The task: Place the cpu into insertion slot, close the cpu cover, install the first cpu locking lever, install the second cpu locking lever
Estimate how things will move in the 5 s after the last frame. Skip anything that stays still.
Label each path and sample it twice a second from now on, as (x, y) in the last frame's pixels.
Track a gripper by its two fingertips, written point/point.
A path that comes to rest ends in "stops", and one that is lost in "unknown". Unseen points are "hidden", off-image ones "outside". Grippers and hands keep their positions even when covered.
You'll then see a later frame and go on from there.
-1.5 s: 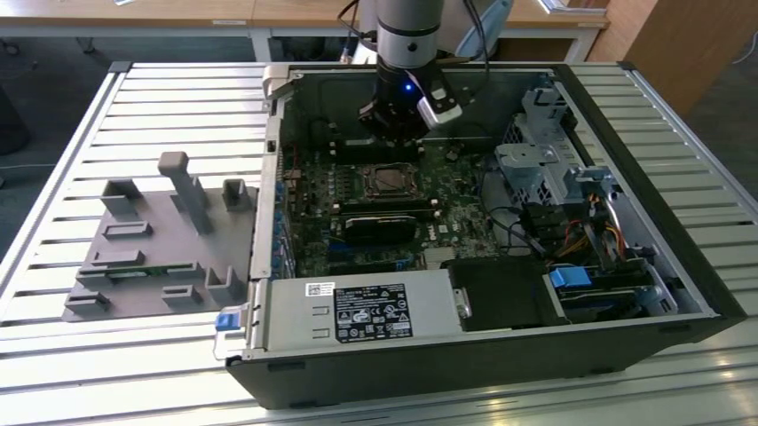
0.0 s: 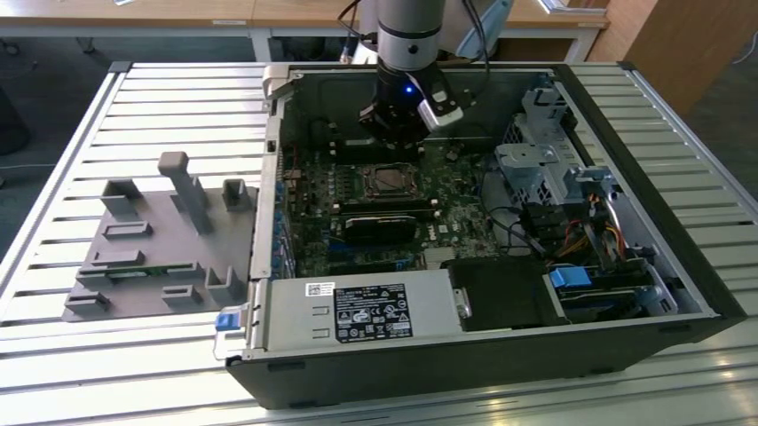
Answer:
gripper: (396, 163)/(395, 163) (397, 164)/(395, 164) (397, 165)/(395, 166) (397, 167)/(396, 167) (397, 164)/(396, 164) (398, 158)/(397, 159) (399, 152)/(398, 152) (400, 147)/(399, 147) (400, 149)/(399, 149) (401, 152)/(400, 152) (402, 156)/(400, 156)

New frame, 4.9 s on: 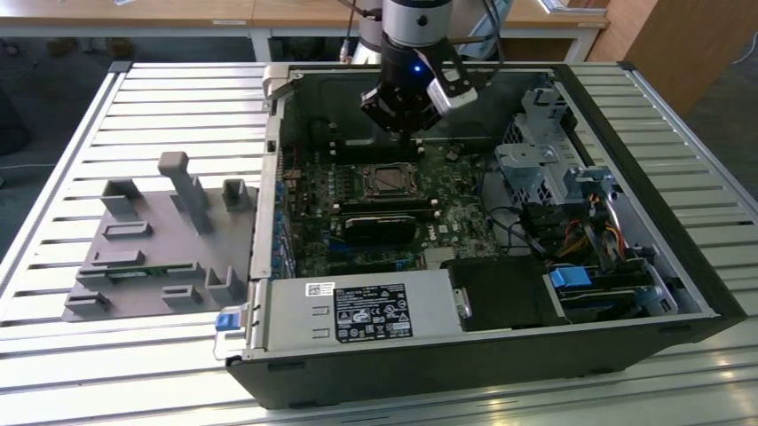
gripper: (402, 155)/(400, 155) (403, 160)/(401, 160) (404, 166)/(403, 166) (403, 164)/(402, 164) (402, 164)/(401, 164) (402, 168)/(401, 168) (403, 173)/(402, 173) (404, 178)/(403, 178) (404, 182)/(403, 182) (402, 185)/(400, 185) (402, 189)/(400, 189)

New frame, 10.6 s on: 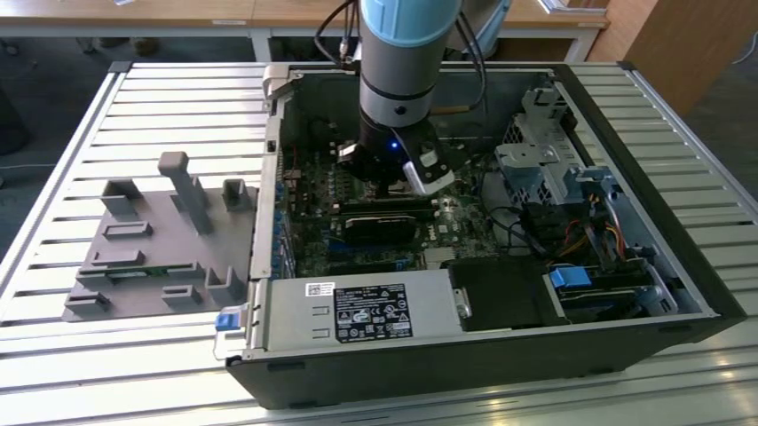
gripper: (380, 197)/(379, 197) (378, 194)/(376, 194) (375, 192)/(373, 192) (374, 190)/(373, 190) (374, 190)/(373, 190) (374, 189)/(373, 189) (374, 189)/(373, 189) (374, 187)/(373, 187) (375, 183)/(374, 183) (376, 179)/(374, 179) (377, 177)/(376, 177)

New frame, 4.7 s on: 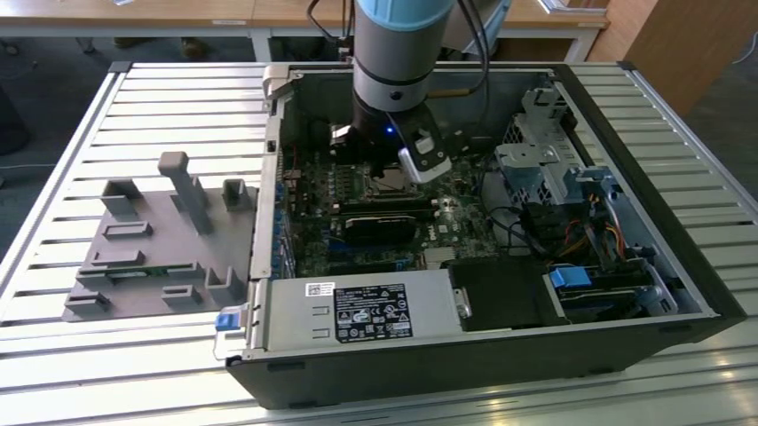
gripper: (376, 178)/(375, 178) (381, 176)/(379, 176) (384, 178)/(383, 178) (385, 183)/(383, 183) (385, 187)/(383, 187) (379, 189)/(377, 189) (376, 193)/(374, 193) stops

